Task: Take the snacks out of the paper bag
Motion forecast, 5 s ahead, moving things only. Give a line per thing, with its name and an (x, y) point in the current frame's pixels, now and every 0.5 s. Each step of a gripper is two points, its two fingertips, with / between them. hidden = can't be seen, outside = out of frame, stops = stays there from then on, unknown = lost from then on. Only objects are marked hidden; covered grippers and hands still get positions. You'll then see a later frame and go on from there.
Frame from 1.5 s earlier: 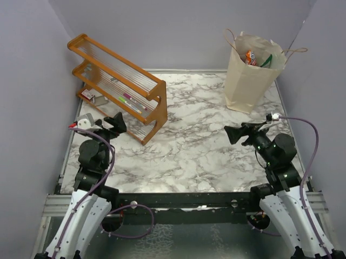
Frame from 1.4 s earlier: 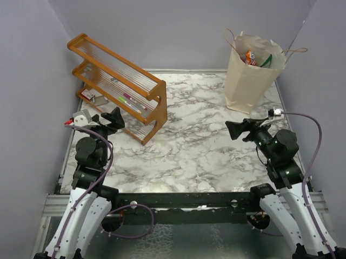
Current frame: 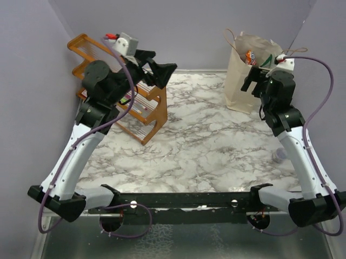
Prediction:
paper bag: (252, 73) (252, 73) (252, 73) (252, 73) (252, 73) (252, 73) (252, 73) (251, 73) (243, 74) (248, 80) (254, 92)
orange candy packet: (250, 60) (250, 60) (250, 60) (250, 60) (250, 60) (250, 60) (250, 60) (249, 60) (241, 60) (246, 66) (251, 77)
green chips bag: (265, 64) (265, 64) (265, 64) (265, 64) (265, 64) (265, 64) (265, 64) (264, 64) (257, 62) (262, 67) (266, 76)
brown snack packet: hidden hidden hidden hidden hidden hidden hidden (241, 62) (226, 59) (232, 64) (236, 77)
robot's left gripper: (156, 52)/(176, 64) (207, 91)/(221, 107) (207, 111)/(220, 128) (206, 109)/(221, 127) (205, 108)/(220, 126) stops
robot's right gripper: (247, 78)/(269, 83) (278, 58)/(297, 69) (282, 55)/(297, 67) (287, 52)/(298, 62) (290, 47)/(297, 53) (291, 41)/(295, 45) (288, 38)/(291, 41) (285, 36)/(285, 36) (279, 35)/(279, 36) (285, 46)/(285, 46) (286, 47)/(287, 48)

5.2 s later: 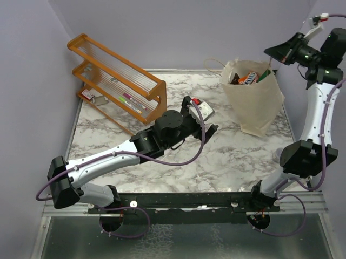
paper bag: (254, 96) (242, 108) (230, 120) (222, 127) (222, 126) (221, 125) stops
orange candy packet: (248, 80) (235, 103) (222, 125) (212, 138) (209, 134) (207, 133) (207, 132) (207, 131) (206, 130) (210, 131) hidden
green chips bag: (263, 78) (247, 94) (231, 110) (220, 120) (220, 118) (220, 117) (220, 116) (220, 116) (221, 117) stops
brown snack packet: (235, 81) (228, 106) (221, 130) (215, 145) (211, 141) (210, 141) stops
robot's left gripper: (202, 107)/(218, 126) (197, 102)/(214, 121) (199, 108)/(216, 125) (198, 128)/(214, 140) (199, 148)/(214, 161) (202, 141)/(210, 157) (207, 136)/(210, 148) (210, 133)/(212, 141) (213, 136)/(213, 136) (203, 129)/(204, 130) (173, 123)/(173, 123)
robot's right gripper: (265, 50)/(265, 50) (242, 79)/(242, 79) (233, 98)/(233, 97) (213, 97)/(213, 97) (214, 92)/(214, 91) (216, 92)/(216, 92) (216, 92)/(216, 92) (216, 93)/(217, 92) (217, 93)/(217, 93) (219, 91)/(219, 91) (221, 91)/(221, 90)

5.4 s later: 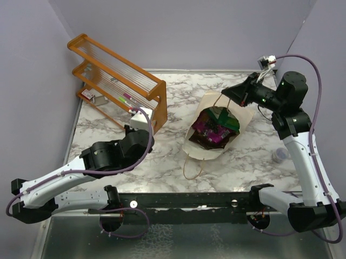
paper bag: (218, 125) (221, 121) (231, 127) (229, 129) (222, 137) (221, 136) (219, 131) (236, 114) (249, 100) (256, 95) (246, 104)
orange candy packet: hidden hidden (98, 151) (101, 151) (112, 152) (110, 151) (110, 151) hidden hidden hidden hidden
green chips bag: (224, 119) (234, 110) (243, 115) (240, 117) (231, 128) (227, 127) (223, 116) (241, 98) (256, 83) (261, 76) (251, 90)
purple snack packet: (211, 130) (218, 127) (234, 134) (230, 136) (217, 143) (213, 142) (210, 134) (221, 112) (233, 93) (246, 87) (237, 102)
brown snack packet: (208, 139) (212, 135) (235, 146) (229, 147) (214, 153) (211, 151) (204, 144) (213, 117) (224, 95) (234, 89) (229, 106)
robot's left gripper: (145, 132)/(145, 132) (134, 137)/(134, 137) (96, 134)/(96, 134) (109, 138)/(109, 138) (114, 137)/(130, 134) (140, 125)/(155, 127) (168, 136)/(182, 142) (164, 121)/(181, 128) (165, 118)/(182, 126) (165, 116)/(182, 124) (172, 121)/(187, 131)
robot's right gripper: (222, 90)/(223, 90) (238, 84)/(238, 83) (248, 75)/(248, 75) (236, 79)/(236, 79) (219, 102)/(219, 101) (211, 103)/(211, 103) (222, 85)/(222, 84) (251, 54)/(251, 54) (294, 46)/(294, 46) (261, 48)/(261, 48) (238, 78)/(238, 78)

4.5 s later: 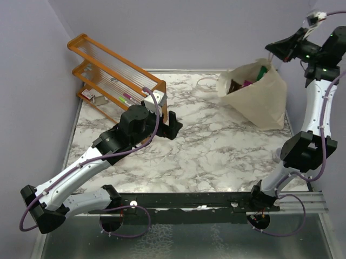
paper bag: (256, 94) (247, 103) (237, 112) (235, 113) (236, 114) (236, 114) (235, 117) (234, 120) (234, 119) (235, 117) (236, 115)
green chips bag: (262, 75) (252, 89) (242, 103) (240, 108) (235, 110) (235, 110) (233, 112) (229, 116) (222, 122) (212, 131) (200, 140)
purple snack packet: (246, 86) (238, 101) (230, 116) (229, 117) (229, 119) (229, 120) (229, 123) (230, 126) (232, 123) (231, 120) (231, 119)
brown snack packet: (235, 88) (229, 105) (223, 123) (223, 125) (223, 128) (225, 129) (225, 132) (225, 135) (226, 133) (226, 130) (225, 128)
robot's left gripper: (165, 116)/(182, 124) (171, 121)/(186, 130) (211, 145)/(220, 165) (229, 125)/(229, 143) (236, 109)/(234, 123) (240, 103)/(239, 110) (236, 115)/(236, 115) (234, 109)/(234, 109) (226, 112)/(226, 112) (195, 112)/(195, 112) (175, 137)/(175, 137)
robot's right gripper: (265, 46)/(266, 46) (238, 77)/(238, 77) (241, 86)/(241, 86) (235, 92)/(235, 92) (231, 94)/(231, 94) (231, 93)/(231, 93) (234, 88)/(234, 87) (238, 83)/(238, 82) (241, 76)/(242, 75) (249, 75)/(250, 75) (250, 79)/(250, 79)

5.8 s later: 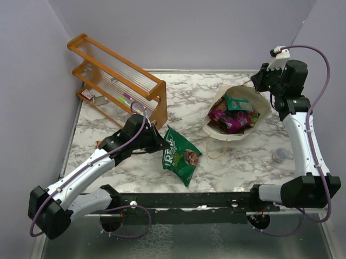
paper bag: (236, 113) (233, 115) (230, 120) (230, 121) (230, 121) (230, 121) (231, 122) (232, 122) stops
green chips bag: (181, 155) (175, 161) (174, 163) stops
teal candy packet: (238, 104) (237, 105) (235, 110) (233, 112) (233, 113) (233, 113) (232, 114) (232, 114) (232, 115) (227, 123) (217, 137)
purple snack packet: (230, 118) (229, 119) (226, 124) (226, 125) (227, 125) (227, 125) (228, 125) (230, 125) stops
brown snack packet: (224, 125) (223, 128) (221, 133) (221, 135) (222, 135) (222, 135) (223, 135) (225, 136) stops
robot's left gripper: (170, 146)/(170, 146) (154, 160)/(154, 160) (142, 155)/(158, 150) (170, 135)/(185, 138) (218, 136)/(225, 156) (229, 125)/(229, 137) (232, 110)/(232, 121) (230, 109)/(230, 116) (228, 115)/(228, 115) (225, 116)/(225, 116) (211, 120)/(211, 121)
robot's right gripper: (252, 77)/(253, 77) (248, 79)/(249, 78) (238, 86)/(238, 86) stops

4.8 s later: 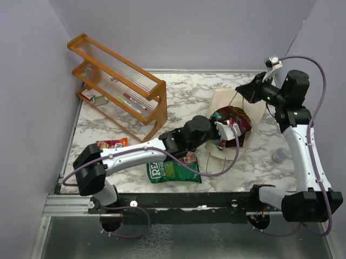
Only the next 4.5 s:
teal candy packet: (222, 129) (211, 145) (194, 159) (179, 163) (168, 163) (159, 164) stops
robot's left gripper: (220, 119)/(220, 119) (199, 129)/(199, 129) (188, 154)/(188, 155) (168, 161)/(168, 161) (153, 160)/(153, 160) (148, 150)/(159, 152) (170, 145)/(185, 152) (209, 150)/(217, 169) (226, 143)/(222, 160) (228, 126)/(225, 137)

